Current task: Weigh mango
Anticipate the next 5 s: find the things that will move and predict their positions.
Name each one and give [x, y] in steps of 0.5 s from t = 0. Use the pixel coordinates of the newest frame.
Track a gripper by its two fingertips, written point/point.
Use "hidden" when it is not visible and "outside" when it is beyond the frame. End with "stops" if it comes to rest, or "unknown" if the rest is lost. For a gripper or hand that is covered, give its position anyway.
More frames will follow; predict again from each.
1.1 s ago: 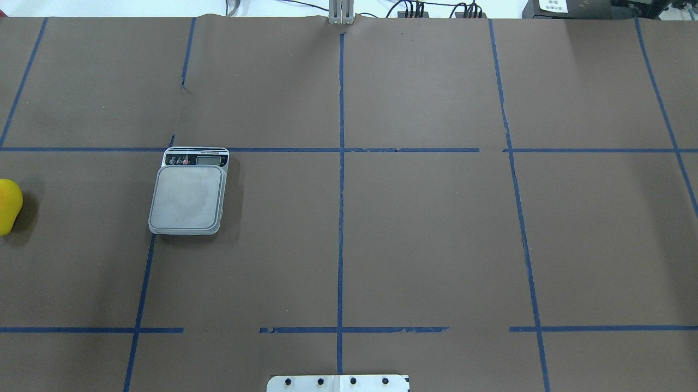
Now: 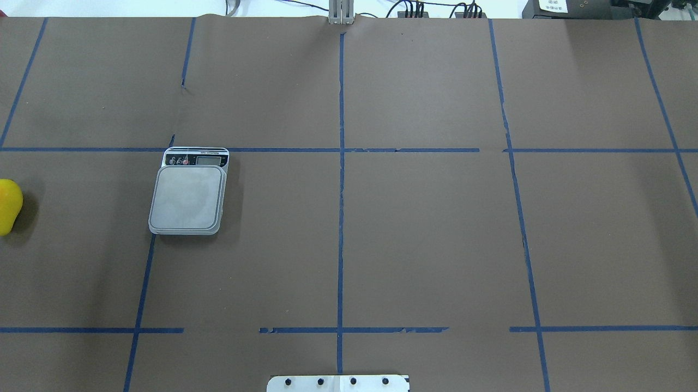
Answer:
yellow mango: [4, 207] [4, 207] [4, 207] [7, 203] [12, 198] [79, 192] [171, 187] [175, 188] [177, 187] stops
black robot gripper: outside outside [7, 200]/[0, 213] [14, 199]/[0, 210] [24, 197]/[0, 205] [94, 190]/[65, 199] [188, 181]/[156, 192] [190, 182]/[159, 194] [133, 166]/[111, 175] [66, 147]/[55, 154] outside

